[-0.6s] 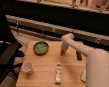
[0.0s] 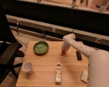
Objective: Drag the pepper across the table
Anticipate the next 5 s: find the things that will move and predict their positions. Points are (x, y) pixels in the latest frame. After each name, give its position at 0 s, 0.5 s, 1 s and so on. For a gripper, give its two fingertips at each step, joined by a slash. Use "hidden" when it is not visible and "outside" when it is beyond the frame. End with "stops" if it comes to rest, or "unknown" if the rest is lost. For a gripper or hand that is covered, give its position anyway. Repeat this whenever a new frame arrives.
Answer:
red pepper: (63, 53) (64, 53) (65, 53) (66, 54) (66, 54) (67, 54) (68, 54) (68, 54) (69, 53) (69, 53) (70, 53)
robot's right gripper: (65, 52)/(64, 52) (65, 52)/(64, 52) (66, 52)/(66, 52) (67, 52)/(67, 52) (68, 53)/(67, 52) (68, 53)/(68, 52) (69, 52)/(68, 52) (69, 52)/(69, 52) (70, 52)/(69, 52) (70, 52)/(70, 52) (71, 52)/(70, 52)

